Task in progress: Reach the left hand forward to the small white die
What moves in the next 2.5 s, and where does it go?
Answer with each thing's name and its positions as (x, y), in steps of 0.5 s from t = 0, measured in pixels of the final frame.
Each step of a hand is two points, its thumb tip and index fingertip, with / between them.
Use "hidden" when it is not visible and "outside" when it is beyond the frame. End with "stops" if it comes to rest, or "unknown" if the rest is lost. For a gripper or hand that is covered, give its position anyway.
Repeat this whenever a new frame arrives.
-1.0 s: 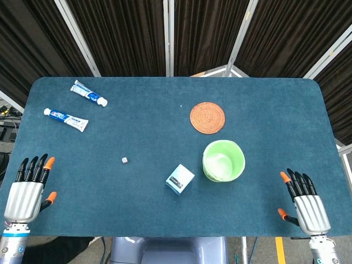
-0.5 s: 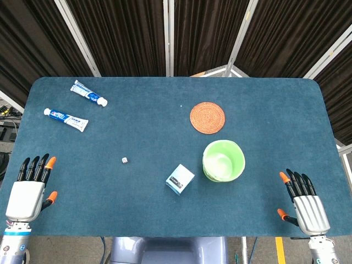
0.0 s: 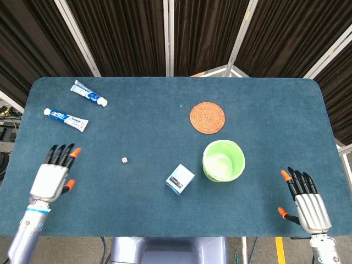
left robot hand: (73, 181)/(79, 149) (97, 170)/(112, 148) (117, 169)/(131, 151) (123, 164)/(136, 155) (124, 164)/(134, 156) (123, 164)/(132, 155)
right robot hand: (279, 208)/(282, 171) (284, 204)/(289, 167) (289, 201)/(296, 164) stops

